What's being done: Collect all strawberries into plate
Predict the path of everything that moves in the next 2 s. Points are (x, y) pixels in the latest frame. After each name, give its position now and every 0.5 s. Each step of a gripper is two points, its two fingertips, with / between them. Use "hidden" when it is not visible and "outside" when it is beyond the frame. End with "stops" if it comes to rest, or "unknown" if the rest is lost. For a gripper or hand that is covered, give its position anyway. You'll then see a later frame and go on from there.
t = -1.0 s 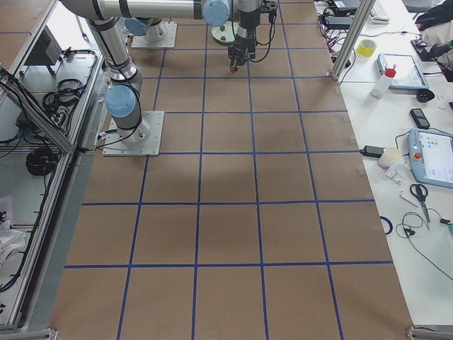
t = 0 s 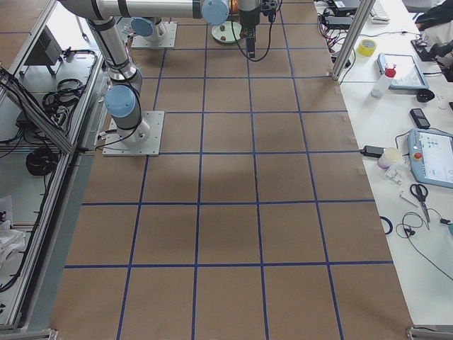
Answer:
robot's left gripper: (241, 27)/(242, 31) (235, 17)/(234, 21) (235, 15)/(234, 22) outside/(243, 5) outside

